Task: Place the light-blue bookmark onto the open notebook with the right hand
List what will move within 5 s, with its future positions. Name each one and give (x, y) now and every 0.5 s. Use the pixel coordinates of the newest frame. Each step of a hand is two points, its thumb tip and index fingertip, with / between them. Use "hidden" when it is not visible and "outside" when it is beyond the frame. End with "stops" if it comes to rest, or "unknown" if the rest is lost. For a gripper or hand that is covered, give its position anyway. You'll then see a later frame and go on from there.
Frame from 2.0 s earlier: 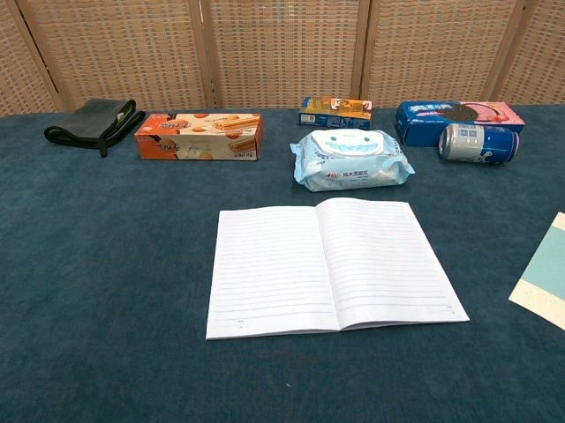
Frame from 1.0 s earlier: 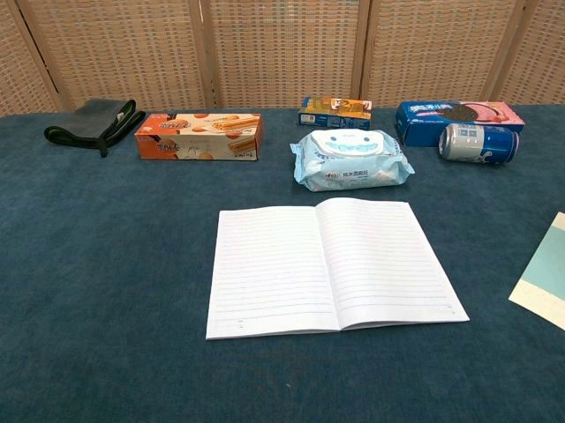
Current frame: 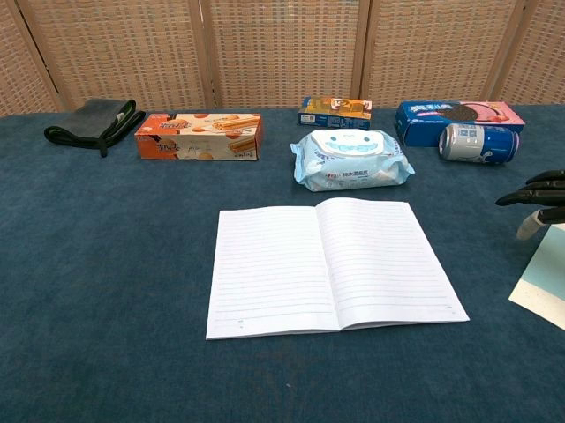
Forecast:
light-blue bookmark with cream ends and pink tassel: (561, 267) (561, 267) (561, 267) (563, 263) (556, 211) (505, 167) (433, 169) (374, 192) (333, 230) (319, 247) (298, 251)
right five-fingered robot hand: (563, 249)/(520, 237) (563, 260)/(524, 245) (563, 270)/(523, 256) (563, 273)/(539, 263) (563, 227)/(524, 213) (526, 190)/(472, 165) (459, 183)/(402, 168) (400, 197)/(341, 196) (354, 228)/(298, 243) (338, 245)/(284, 263) (318, 249)/(261, 268)

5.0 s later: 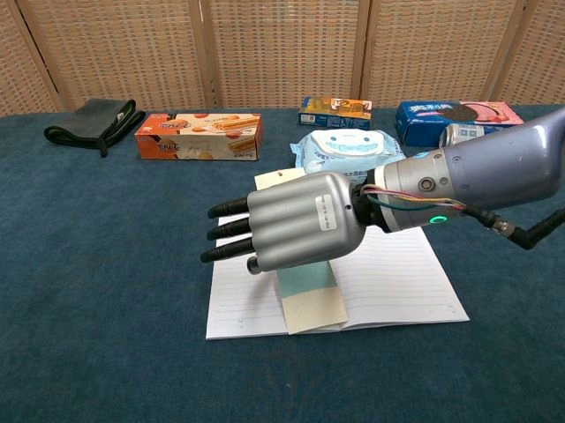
light-blue bookmark with cream ends and pink tassel: (298, 251) (279, 255) (279, 255) (279, 255) (279, 255) (278, 255) (287, 261) (299, 267) stops
right five-fingered robot hand: (318, 249)/(261, 268) (307, 231)/(218, 256) (289, 177)/(234, 193) (324, 205)/(270, 217) (315, 224)/(266, 233) (309, 247)/(264, 254) (323, 260)/(271, 264) (338, 268)/(282, 272) (342, 275)/(284, 281) (337, 270)/(282, 275) (338, 267)/(284, 274)

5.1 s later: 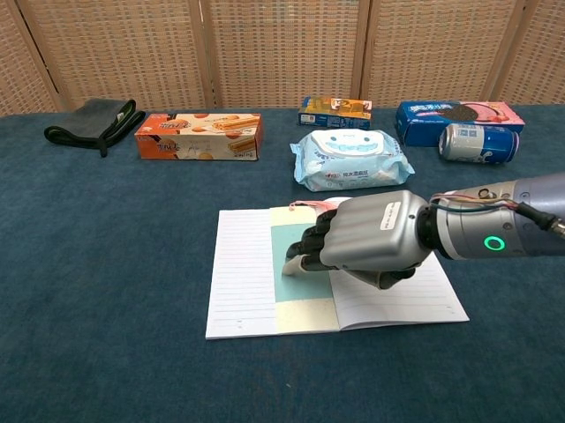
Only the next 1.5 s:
right five-fingered robot hand: (338, 266)/(284, 273) (332, 252)/(277, 260) (420, 191)/(359, 190) (563, 132)/(499, 115)

